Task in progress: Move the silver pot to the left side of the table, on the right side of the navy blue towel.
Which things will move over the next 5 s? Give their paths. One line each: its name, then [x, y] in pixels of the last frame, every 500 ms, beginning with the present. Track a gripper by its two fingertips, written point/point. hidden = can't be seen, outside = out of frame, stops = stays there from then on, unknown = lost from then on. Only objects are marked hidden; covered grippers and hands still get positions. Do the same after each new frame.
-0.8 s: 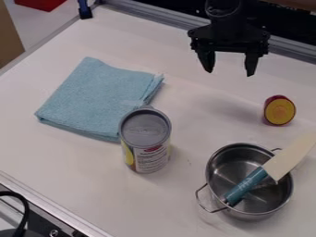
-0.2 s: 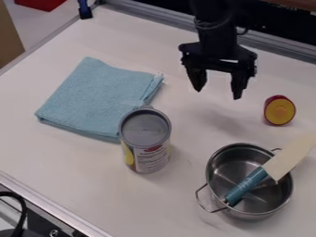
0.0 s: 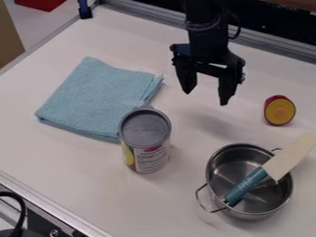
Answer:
silver pot: [248, 181] [248, 181] [248, 181] [248, 181] [248, 181] [247, 179] [248, 170] [254, 151] [262, 108] [246, 87] [230, 66]
toy knife with teal handle: [275, 166] [275, 166] [275, 166] [275, 166] [275, 166] [274, 165] [275, 156] [277, 132] [278, 84] [251, 65] [224, 47]
black robot gripper: [188, 94]/[223, 105] [192, 111]/[223, 130] [196, 125]/[225, 149] [200, 134]/[229, 159] [202, 140]/[232, 166] [209, 152]/[224, 165] [214, 154]/[220, 158] [217, 141]/[222, 144] [221, 107]/[228, 109] [209, 95]/[216, 95] [197, 83]/[204, 80]

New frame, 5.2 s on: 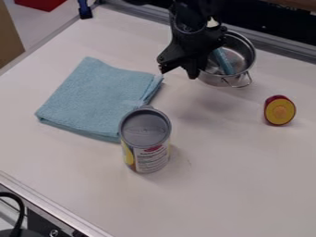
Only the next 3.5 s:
silver pot: [223, 58] [216, 71] [209, 85] [205, 92] [203, 96] stops
toy knife with teal handle: [213, 39] [209, 52] [204, 65] [201, 73] [199, 76] stops
black robot gripper: [192, 79]/[199, 75] [185, 90]/[192, 86] [177, 102]/[185, 98] [170, 104]/[187, 99] [162, 99]/[197, 92] [171, 84]/[213, 83] [155, 73]/[196, 77] [115, 69]/[154, 76]

